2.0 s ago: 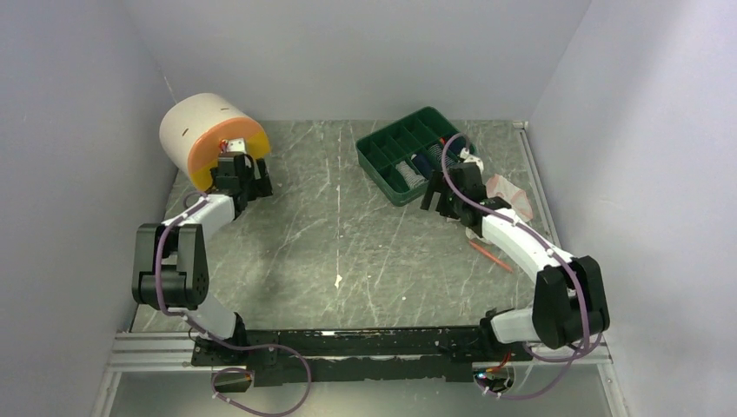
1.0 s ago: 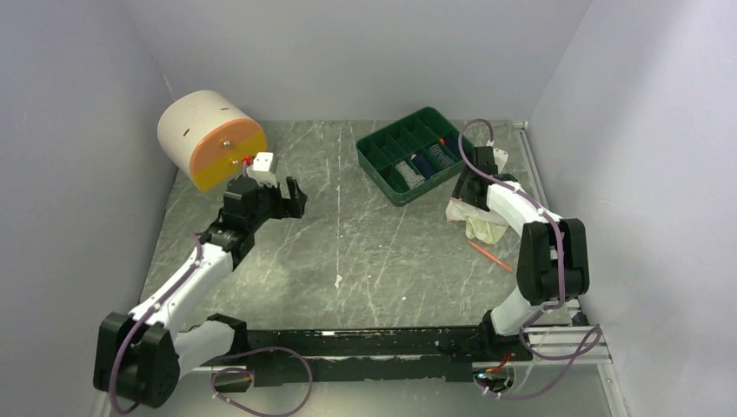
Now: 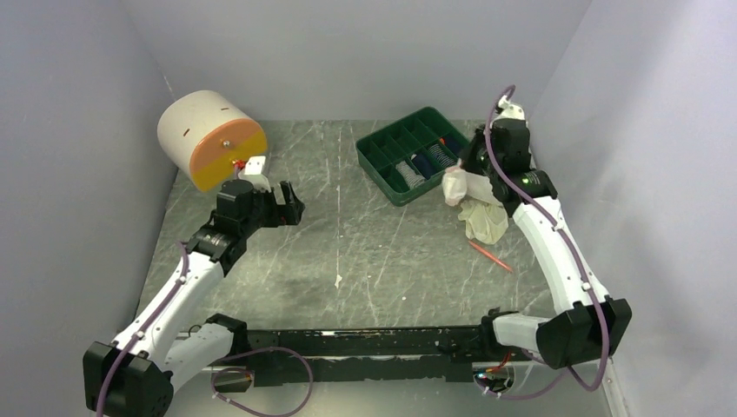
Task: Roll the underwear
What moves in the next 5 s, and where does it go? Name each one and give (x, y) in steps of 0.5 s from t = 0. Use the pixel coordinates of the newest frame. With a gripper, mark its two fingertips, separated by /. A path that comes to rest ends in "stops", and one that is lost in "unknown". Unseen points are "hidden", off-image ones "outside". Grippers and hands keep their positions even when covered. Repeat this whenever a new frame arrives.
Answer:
white underwear with pink trim: (471, 185) (411, 213) (364, 251) (341, 270) (340, 269) (339, 264) (373, 248) (343, 298) (334, 299) stops
robot's left gripper: (273, 205)/(303, 204) (261, 205)/(293, 200) (262, 207)/(293, 202) (287, 236)/(313, 235) (286, 235)/(313, 235) (284, 234)/(311, 234) (265, 224)/(296, 221) (249, 214)/(281, 210) (257, 220)/(289, 218) (262, 228)/(293, 225) (256, 226)/(287, 222)
robot's right gripper: (462, 154)/(463, 154) (342, 194)/(342, 194) (402, 236)/(420, 239) (390, 256)/(412, 258) (383, 285)/(395, 283) (383, 247)/(383, 247) (356, 223)/(356, 222) (344, 240)/(344, 240) (334, 231)/(351, 223) (359, 328)/(377, 323) (348, 327)/(359, 326)

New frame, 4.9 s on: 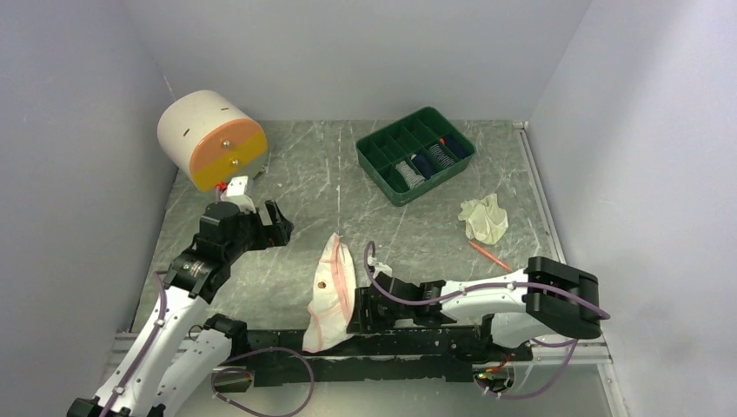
white underwear with pink trim: (333, 296) (332, 296) (363, 277) (385, 264) (386, 264) (384, 260) (377, 254) (352, 265) (345, 270) stops
robot's left gripper: (260, 227)/(291, 223) (254, 225)/(285, 221) (263, 224)/(294, 222) (309, 226)/(335, 230) (337, 224)/(357, 229) (349, 231)/(359, 233) (344, 213)/(344, 213) (302, 225)/(302, 225) (309, 236)/(328, 235) (283, 218)/(313, 213) (298, 228)/(320, 228)
robot's right gripper: (348, 329)/(361, 327) (346, 327)/(351, 327) (364, 288)/(365, 288) (429, 248)/(429, 248) (425, 247)/(425, 247) (422, 245)/(422, 245) (418, 227)/(419, 227) (405, 249)/(405, 249) (401, 242)/(415, 241) (400, 229)/(420, 236) (399, 248)/(411, 256)

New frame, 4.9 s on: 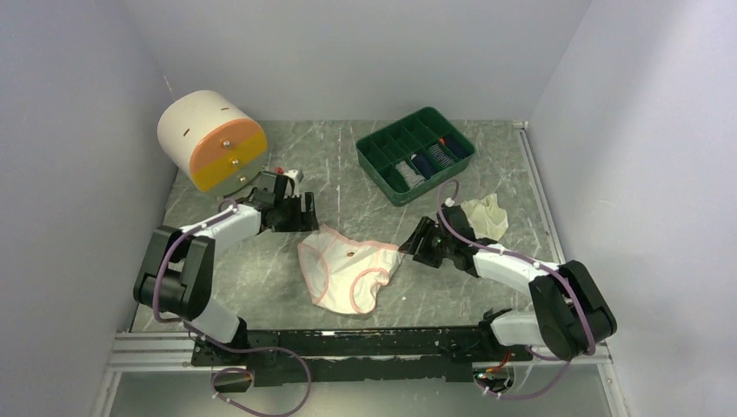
white underwear with pink trim: (349, 271) (349, 271) (349, 269) (353, 267) (360, 264) (360, 265) (360, 263) (357, 254) (349, 270) stops
robot's left gripper: (296, 228)/(318, 227) (304, 227)/(320, 228) (314, 226)/(320, 226) (313, 232)/(313, 232) (304, 227)/(322, 228) (320, 219)/(338, 225) (332, 222)/(335, 224) (324, 216)/(324, 216) (295, 236)/(295, 236) (298, 236)/(309, 236) (275, 234)/(303, 231)
robot's right gripper: (401, 248)/(414, 256) (395, 249)/(404, 254) (400, 249)/(402, 250) (398, 233)/(398, 233) (402, 232)/(403, 232) (402, 238)/(403, 237) (401, 239)/(402, 239) (401, 234)/(402, 234) (401, 251)/(402, 251) (391, 233)/(400, 232) (392, 231)/(407, 230)

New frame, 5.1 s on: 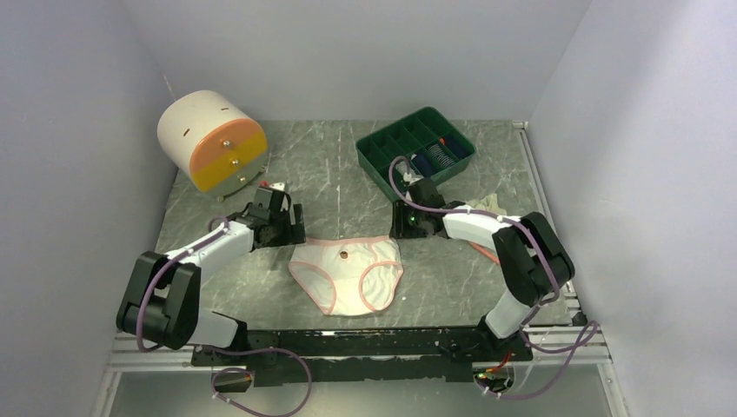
white underwear with pink trim: (347, 273) (347, 273) (347, 273) (351, 270) (355, 267) stops
robot's left gripper: (277, 241)/(304, 237) (281, 245)/(303, 242) (284, 247)/(303, 244) (283, 246)/(306, 243) (292, 243)/(314, 241) (293, 241)/(311, 240) (303, 244)/(303, 244) stops
robot's right gripper: (391, 235)/(403, 235) (385, 237)/(390, 236) (391, 228)/(392, 228) (393, 222)/(411, 217) (401, 232)/(413, 232) (396, 238)/(406, 237) (403, 235)/(405, 235) (407, 234)/(421, 232) (409, 249)/(422, 250) (405, 253)/(413, 252) (417, 250)/(419, 250)

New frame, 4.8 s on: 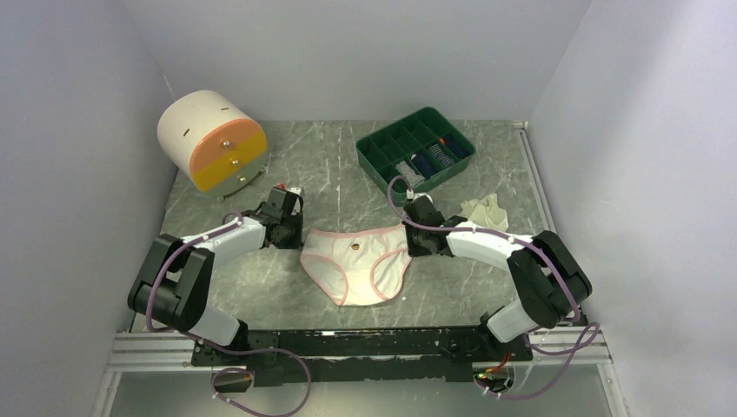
robot's left gripper: (301, 245)/(301, 245) (297, 244)/(297, 244) (295, 245)/(311, 244) (304, 255)/(319, 251) (312, 252)/(314, 251) (311, 254)/(315, 252) (311, 255)/(316, 253) (314, 254)/(315, 254) (311, 255)/(316, 253) (315, 253)/(315, 252) (295, 256)/(295, 256)
robot's right gripper: (411, 251)/(413, 250) (422, 250)/(425, 249) (401, 240)/(417, 238) (364, 239)/(379, 236) (353, 240)/(367, 238) (319, 233)/(332, 232) (310, 231)/(323, 230) (312, 233)/(322, 232) (316, 232)/(320, 231) (315, 232)/(316, 232) (301, 235)/(301, 235)

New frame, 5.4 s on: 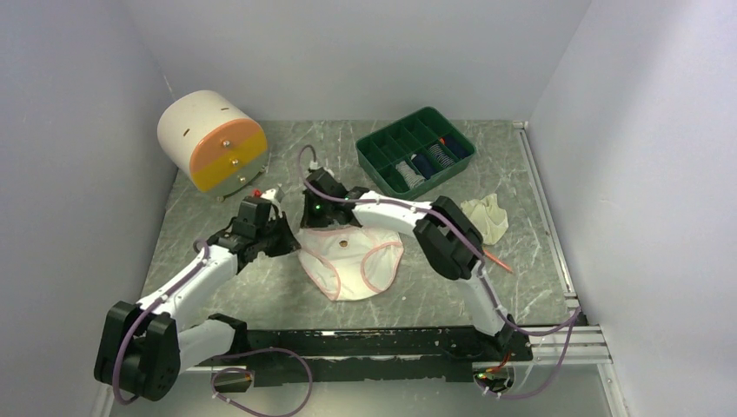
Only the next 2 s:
white underwear with pink trim: (350, 260) (359, 259) (367, 258) (374, 257) (375, 258)
robot's left gripper: (299, 246)/(299, 246) (340, 241)/(340, 241) (377, 243)/(377, 243) (399, 245)/(399, 245) (403, 254)/(418, 253)
robot's right gripper: (303, 225)/(304, 225) (333, 213)/(333, 213) (360, 212)/(360, 212) (376, 213)/(376, 213) (378, 207)/(386, 208)

